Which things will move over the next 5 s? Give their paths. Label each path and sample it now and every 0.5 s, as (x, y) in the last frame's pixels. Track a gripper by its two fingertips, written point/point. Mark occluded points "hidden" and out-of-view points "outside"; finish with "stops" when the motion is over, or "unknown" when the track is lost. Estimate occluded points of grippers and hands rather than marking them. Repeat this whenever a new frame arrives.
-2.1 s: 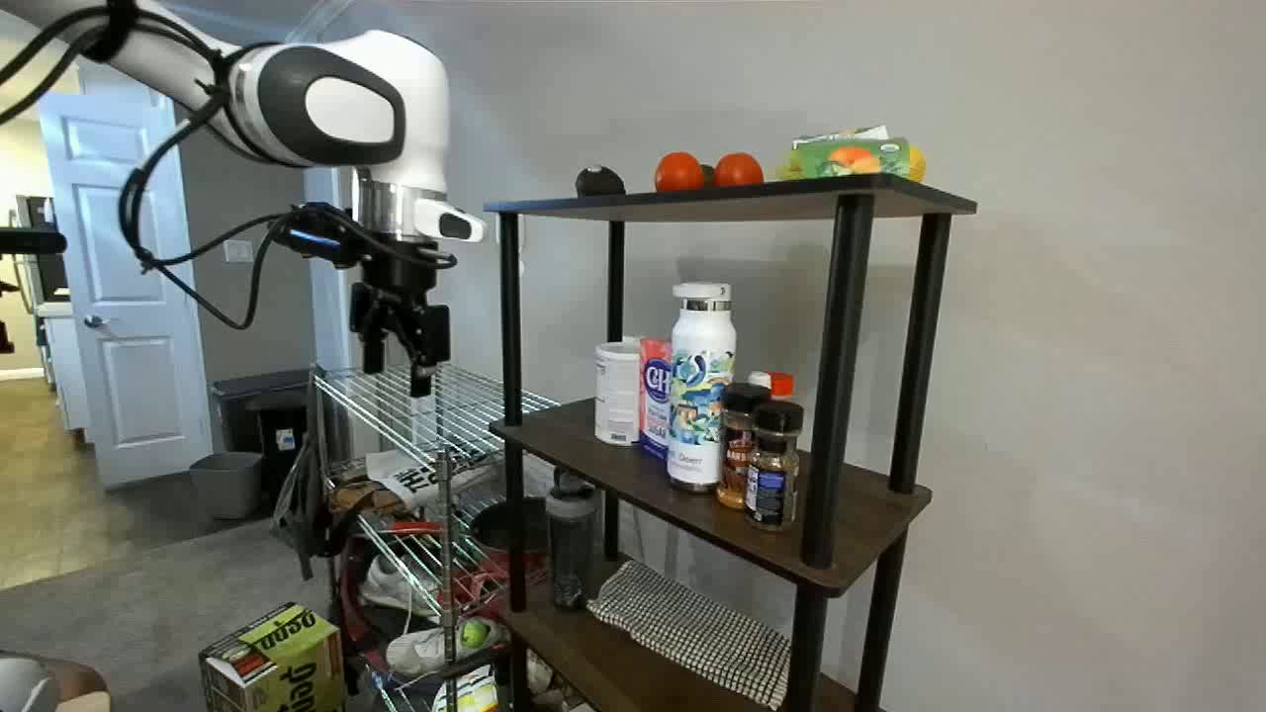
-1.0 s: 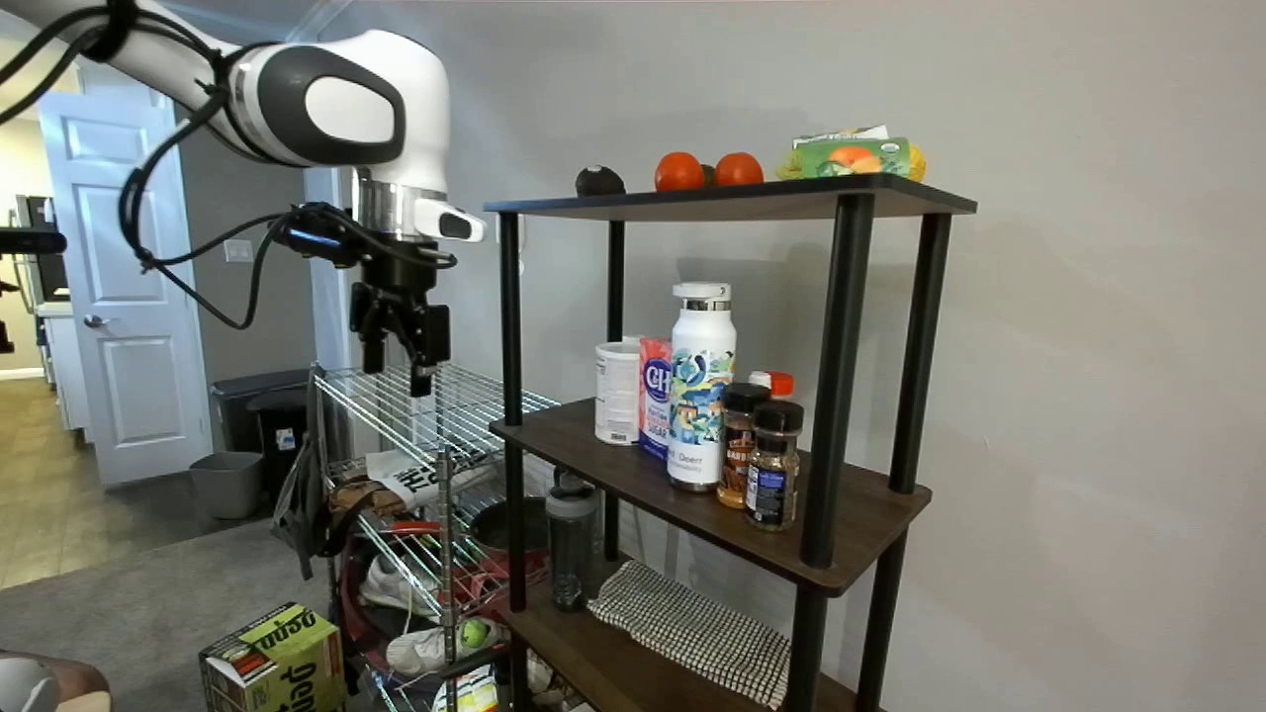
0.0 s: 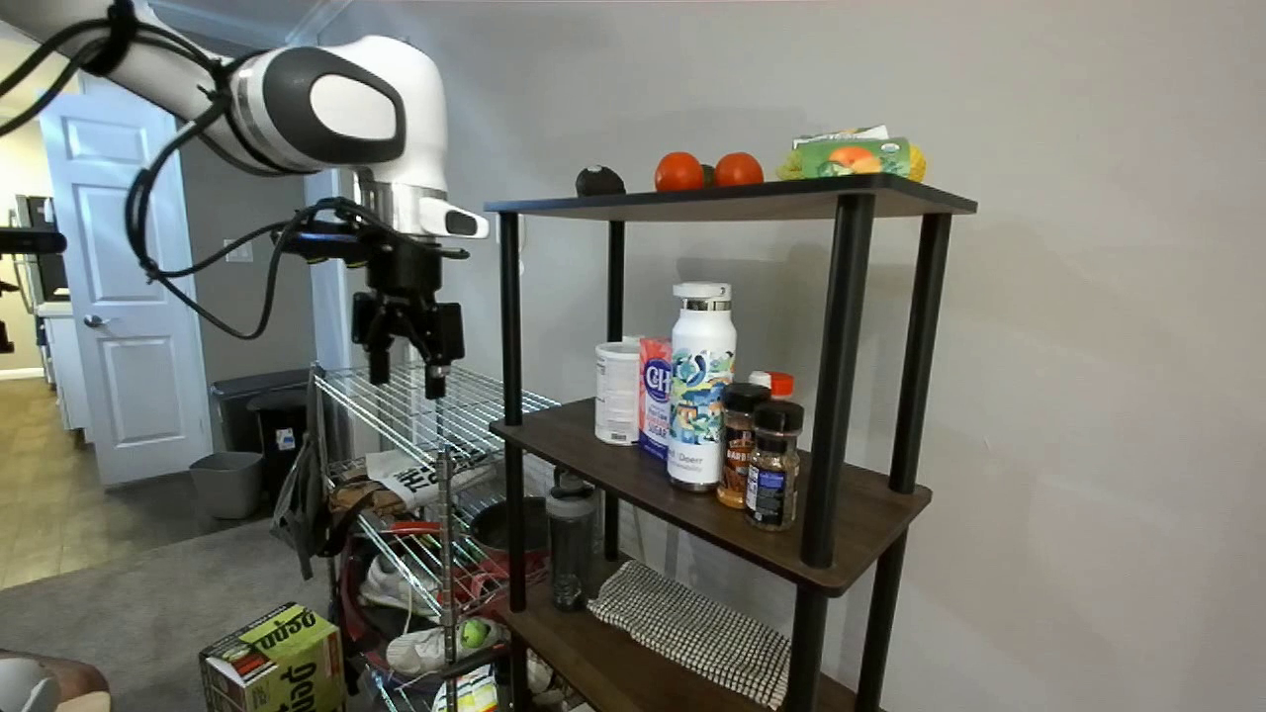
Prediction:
gripper: (432, 399)/(382, 386) (453, 423)/(383, 424) (436, 420)/(349, 435) (427, 410)/(337, 430) (428, 412)/(338, 432) (463, 393)/(379, 420) (524, 387)/(464, 419) (559, 375)/(524, 402) (574, 346)/(559, 362) (594, 342)/(586, 353) (594, 343)/(586, 353)

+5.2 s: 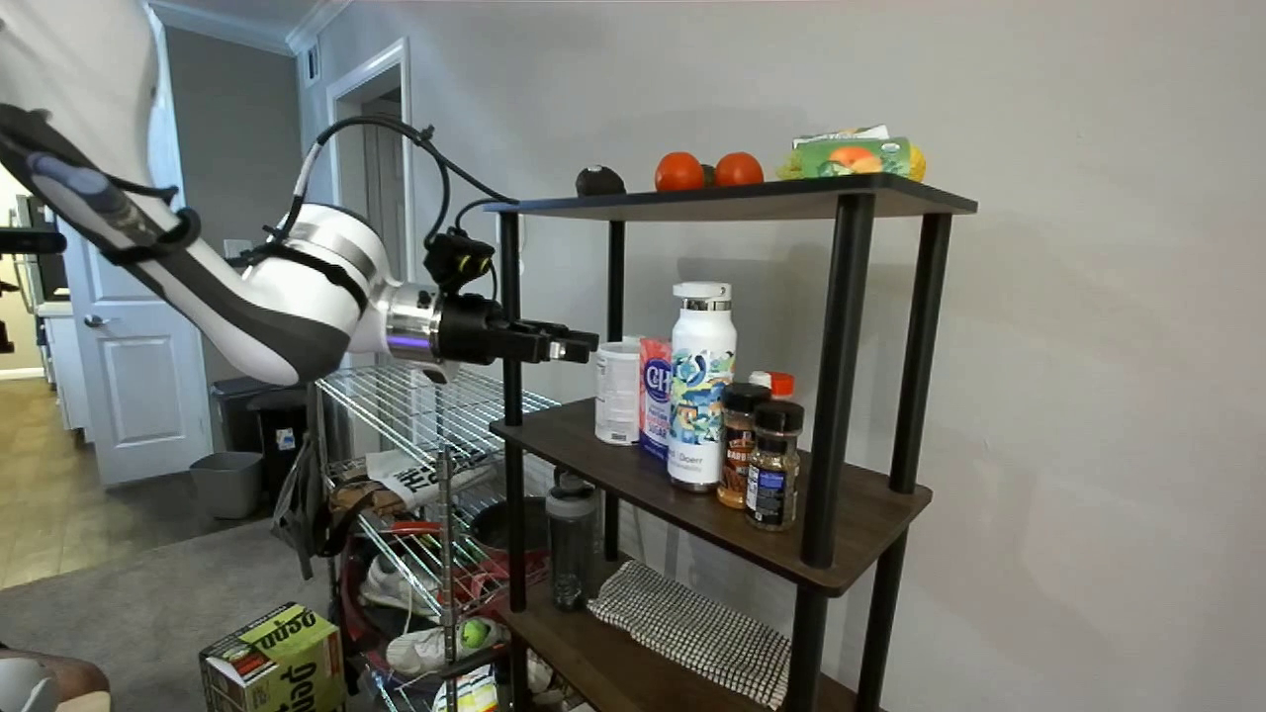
gripper: (597, 341)/(588, 352) (620, 344)/(622, 355) (650, 343)/(659, 351) (676, 344)/(683, 353) (677, 338)/(684, 353) (692, 327)/(699, 339) (693, 326)/(700, 338) (677, 328)/(684, 340) (668, 331)/(674, 341) (678, 333)/(682, 344) (696, 336)/(698, 347)

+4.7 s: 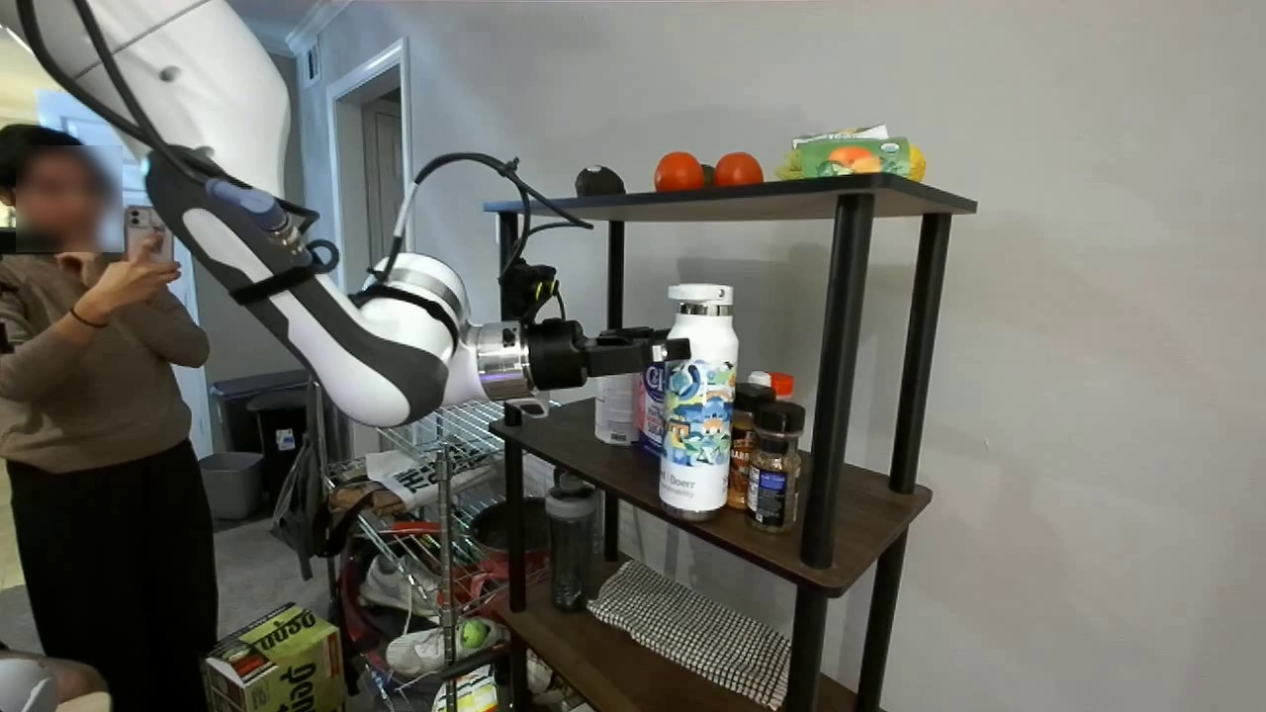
gripper: (687, 335)/(690, 346) (704, 334)/(707, 346) (713, 331)/(717, 343) (715, 331)/(719, 342) (712, 330)/(716, 342) (705, 329)/(709, 341) (697, 330)/(702, 344) (687, 334)/(690, 348) (649, 335)/(648, 349) (609, 331)/(610, 335) (572, 334)/(584, 333)

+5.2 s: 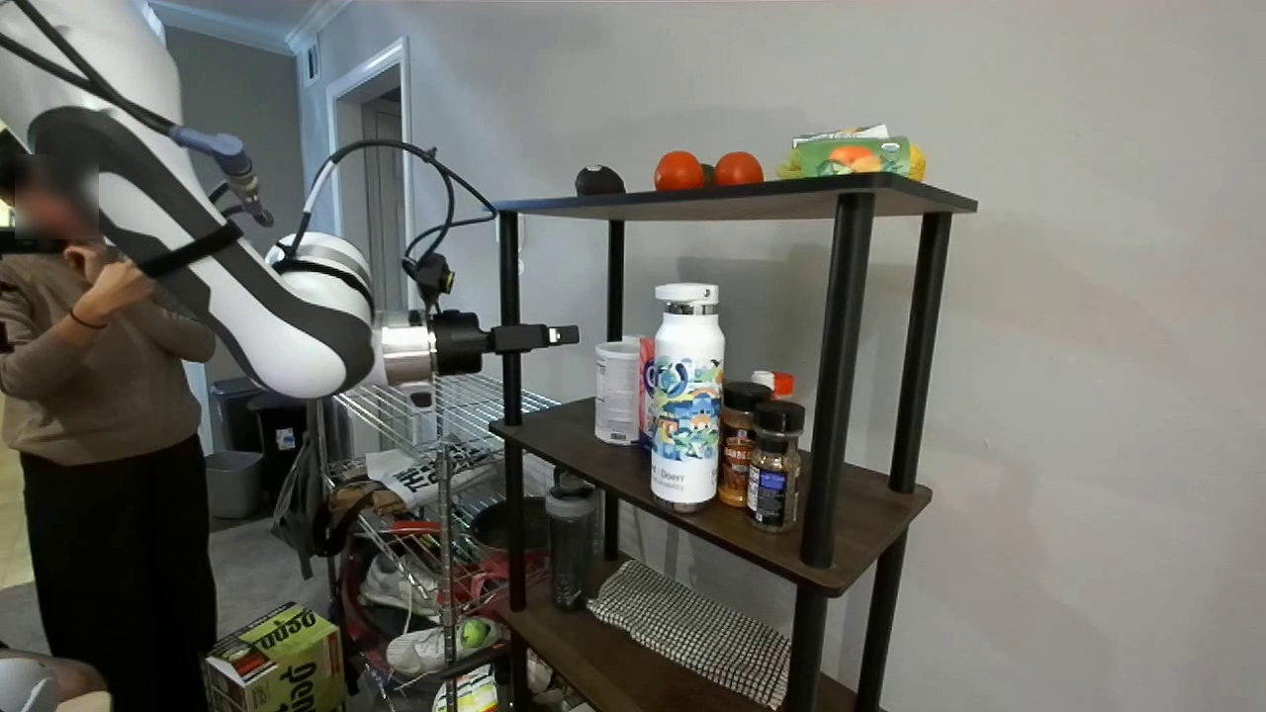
gripper: (560, 336)/(576, 334) (548, 340)/(572, 336) (541, 358)/(570, 354) (534, 355)/(565, 353) (535, 355)/(566, 353) (545, 350)/(575, 349) (537, 346)/(569, 353) (539, 351)/(571, 365) (549, 369)/(579, 386) (567, 373)/(597, 391) (630, 385)/(660, 406)

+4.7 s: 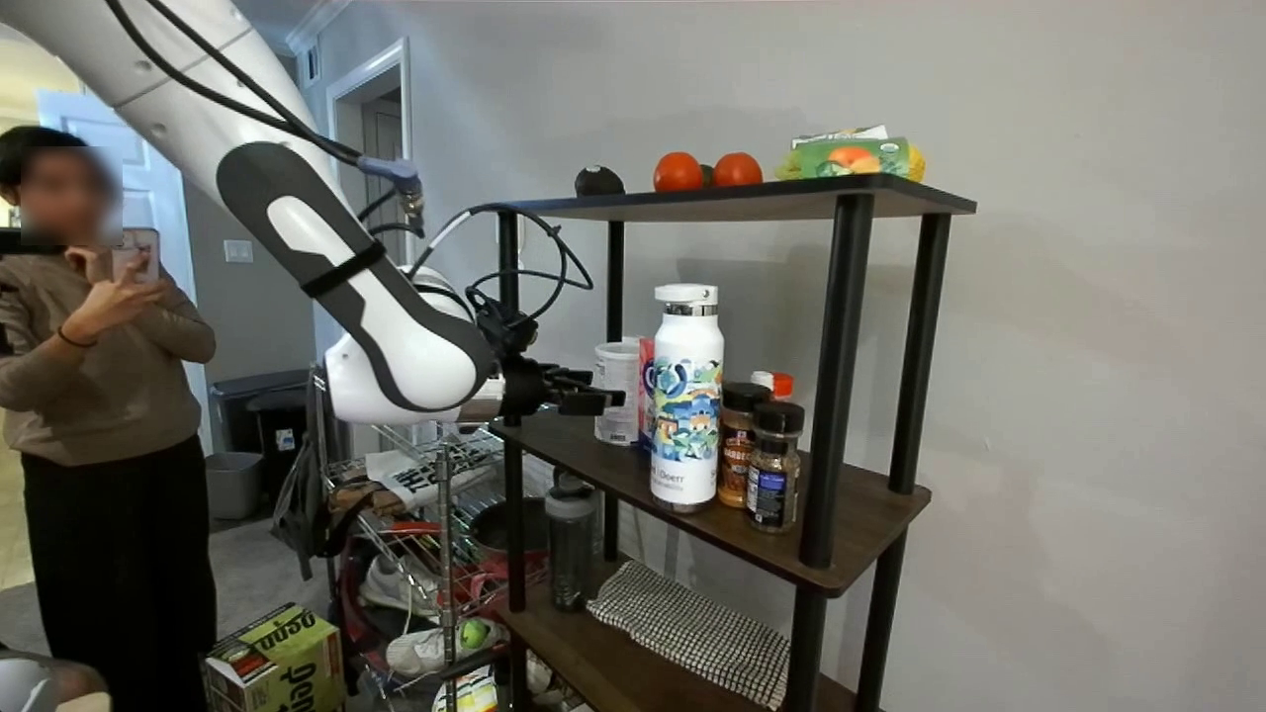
gripper: (591, 378)/(621, 397) (635, 384)/(665, 406) (632, 384)/(662, 404) (616, 375)/(645, 390) (608, 373)/(636, 387) (613, 382)/(640, 398) (612, 398)/(638, 415) (622, 389)/(648, 407) (629, 385)/(656, 400) (627, 382)/(654, 397) (613, 380)/(640, 394)

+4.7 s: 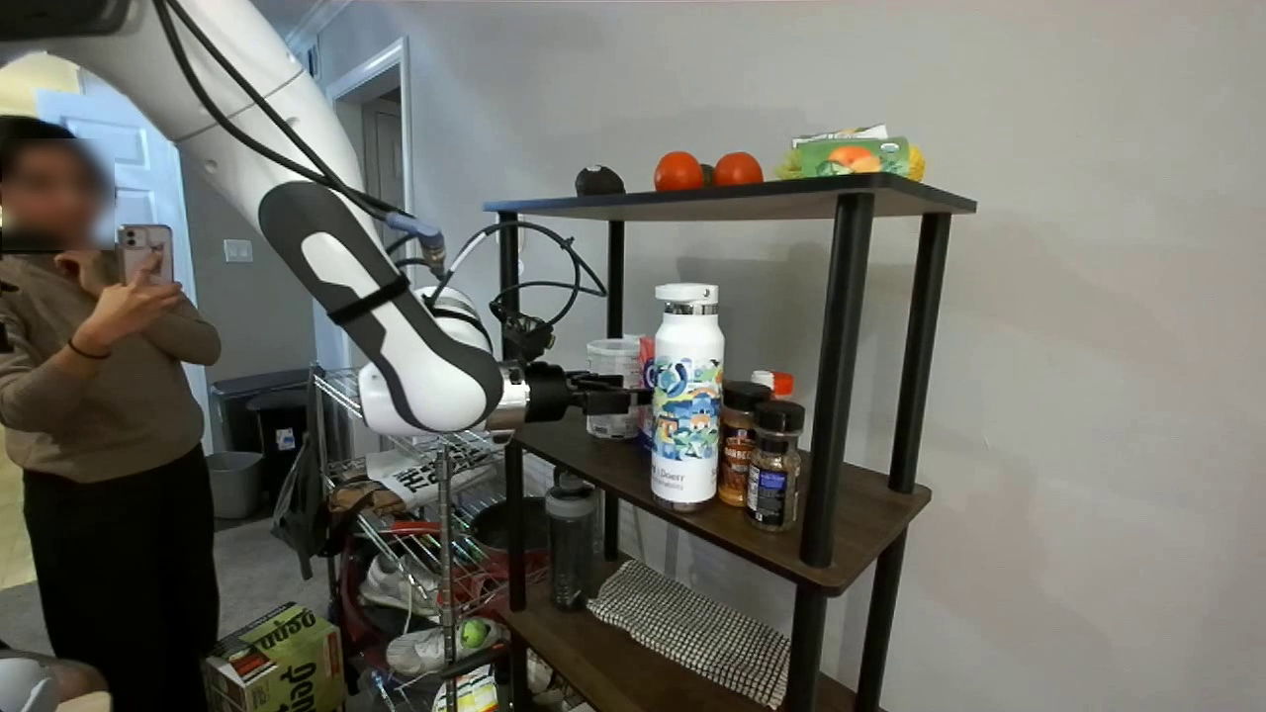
gripper: (621, 382)/(648, 396) (606, 379)/(633, 393) (597, 378)/(624, 391) (590, 376)/(617, 389) (586, 375)/(613, 387) (585, 375)/(612, 388) (593, 382)/(620, 394) (603, 385)/(629, 400) (612, 383)/(634, 397) (619, 380)/(639, 391) (630, 388)/(648, 398)

